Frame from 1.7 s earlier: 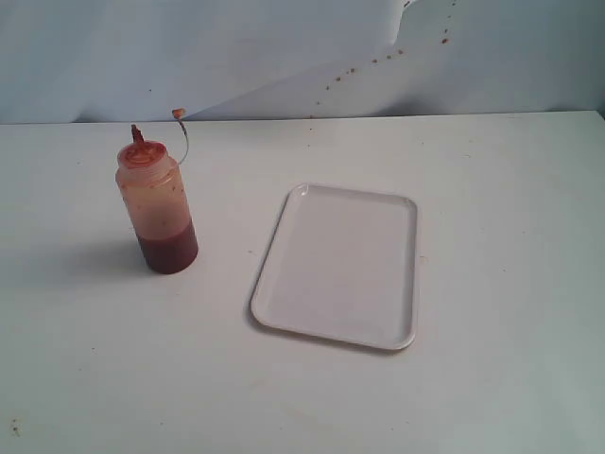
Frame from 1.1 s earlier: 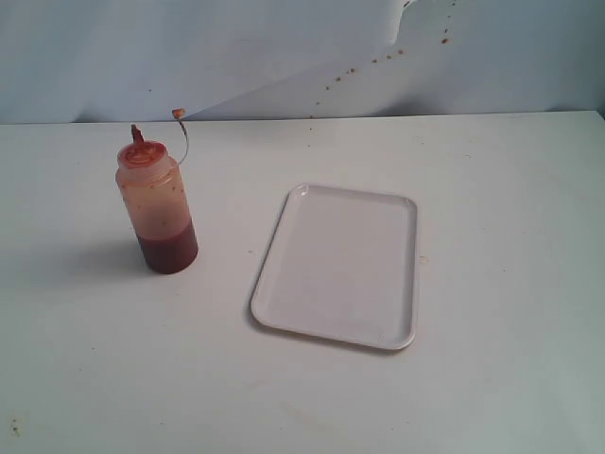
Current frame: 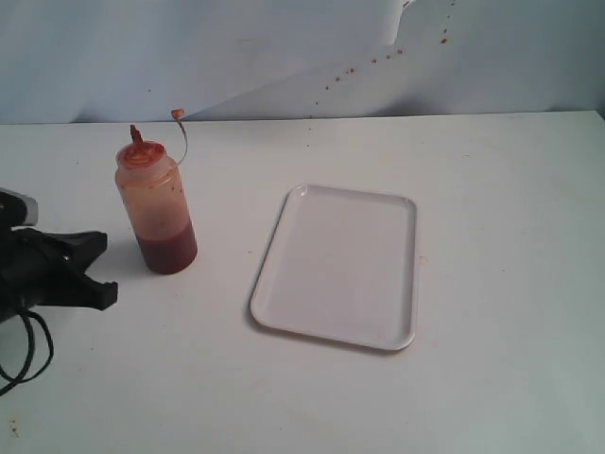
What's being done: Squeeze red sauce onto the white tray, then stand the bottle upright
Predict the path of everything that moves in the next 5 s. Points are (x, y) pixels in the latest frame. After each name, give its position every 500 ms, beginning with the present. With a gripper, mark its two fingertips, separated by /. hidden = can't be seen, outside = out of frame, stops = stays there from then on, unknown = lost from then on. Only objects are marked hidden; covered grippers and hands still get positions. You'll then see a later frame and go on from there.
robot's left gripper: (105, 242)/(105, 242) (130, 274)/(130, 274) (139, 276)/(139, 276) (101, 252)/(163, 282) (121, 233)/(182, 272) (139, 234)/(194, 270) (156, 204)/(208, 240) (161, 209)/(211, 244) (166, 212)/(207, 240) stops

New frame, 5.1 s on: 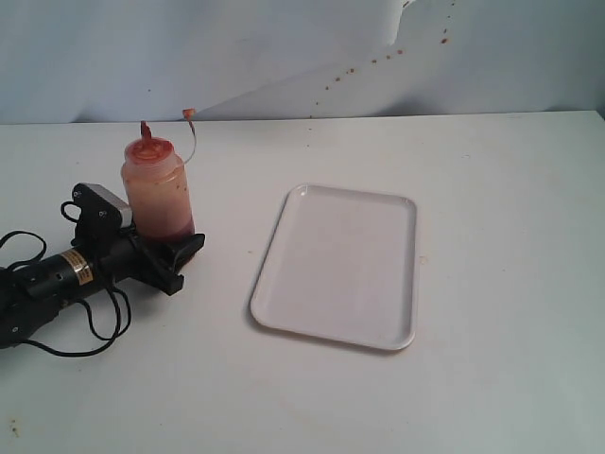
red sauce squeeze bottle: (160, 201) (160, 201) (166, 206) (173, 211) (181, 217) (180, 206) (179, 181) (191, 171) (201, 164) (202, 166) (204, 169)
robot's left gripper: (170, 215)/(204, 238) (170, 215)/(204, 238) (179, 217)/(211, 243) (186, 221)/(216, 250) (194, 221)/(221, 257) (193, 207)/(219, 250) (174, 150)/(207, 195) (207, 147)/(233, 197) (209, 153)/(234, 204) (210, 154)/(234, 204) (214, 160)/(236, 212)

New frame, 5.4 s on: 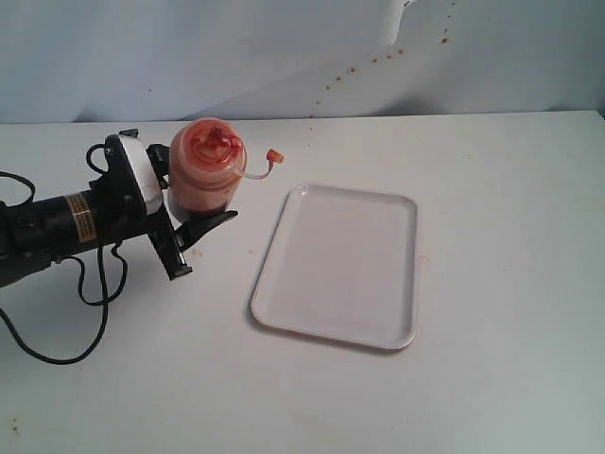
red sauce squeeze bottle: (205, 171) (221, 160) (237, 148) (238, 139) (239, 131) (264, 138) (279, 118) (280, 111) (286, 137) (283, 148) (281, 151)
robot's left gripper: (214, 160)/(237, 212) (216, 159)/(237, 212) (218, 124)/(239, 177) (209, 80)/(221, 132) (215, 64)/(216, 111) (271, 79)/(255, 113) (288, 46)/(265, 75) (292, 37)/(269, 66) (296, 62)/(273, 88) (300, 81)/(277, 105) (295, 85)/(272, 109)
robot's right gripper: outside outside (440, 32)/(440, 32) (412, 71)/(412, 71) (410, 70)/(410, 70) (405, 78)/(405, 78) (393, 102)/(393, 102) (375, 100)/(395, 94) (330, 127)/(405, 96) (309, 130)/(381, 100) (282, 155)/(346, 113)

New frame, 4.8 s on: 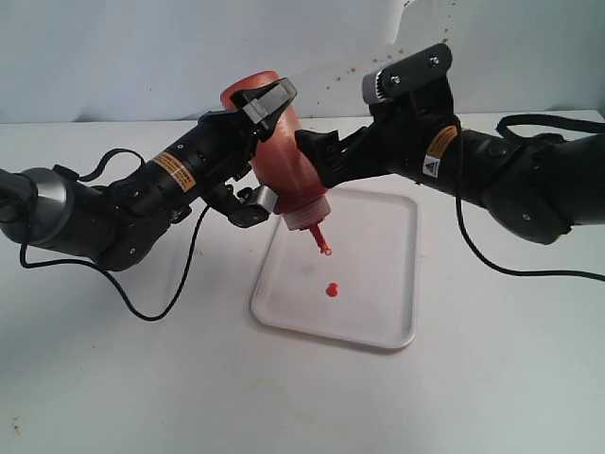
robot's right gripper: (294, 143)/(362, 107) (279, 167)/(340, 121) (279, 171)/(340, 129) (263, 188)/(322, 144) (256, 195)/(313, 153) (260, 190)/(299, 160) (259, 188)/(299, 159) (251, 189)/(310, 149) (254, 185)/(306, 150) (257, 178)/(296, 153) (251, 186)/(310, 146)

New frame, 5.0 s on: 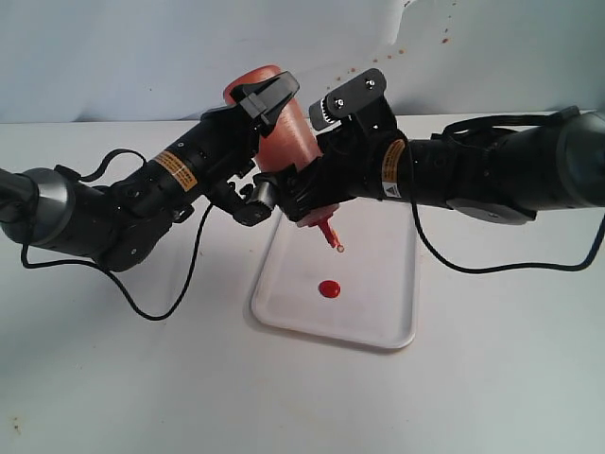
red sauce squeeze bottle: (284, 147) (279, 141) (273, 135) (270, 131) (268, 129) (258, 118) (241, 122) (223, 138) (194, 149) (130, 154) (111, 183)
robot's left gripper: (295, 79)/(276, 105) (291, 76)/(272, 104) (283, 71)/(265, 100) (271, 65)/(256, 97) (270, 64)/(255, 98) (244, 54)/(236, 93) (207, 48)/(217, 94) (186, 95)/(214, 139) (168, 145)/(211, 179) (97, 175)/(149, 178) (133, 203)/(168, 219)
robot's right gripper: (251, 186)/(310, 146) (274, 153)/(339, 106) (287, 146)/(354, 99) (298, 151)/(364, 105) (339, 131)/(340, 130) (340, 131)/(340, 131) (340, 131)/(340, 131) (341, 131)/(341, 131) (340, 131)/(340, 131) (338, 130)/(338, 130) (328, 125)/(328, 125)

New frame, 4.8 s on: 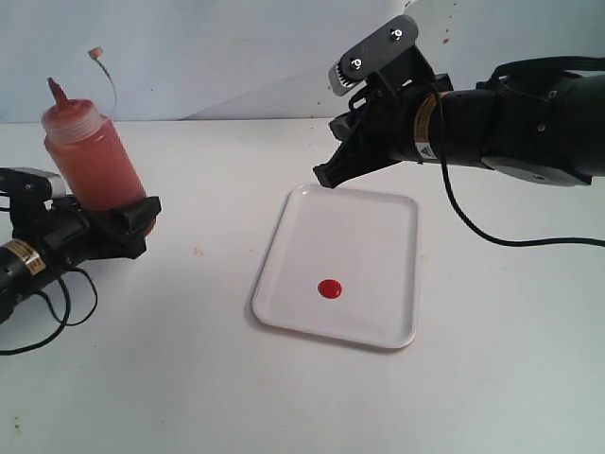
red sauce squeeze bottle: (99, 168) (128, 204) (143, 229) (157, 253) (160, 257) stops
robot's left gripper: (119, 191)/(159, 200) (144, 213)/(177, 234) (180, 250)/(199, 292) (181, 268)/(201, 305) (184, 268)/(204, 304) (184, 268)/(204, 303) (184, 268)/(204, 303) (184, 268)/(204, 303) (182, 264)/(206, 306) (180, 260)/(209, 311) (176, 252)/(205, 310)
robot's right gripper: (334, 128)/(334, 128) (327, 124)/(327, 124) (320, 125)/(320, 125) (316, 130)/(316, 130) stops

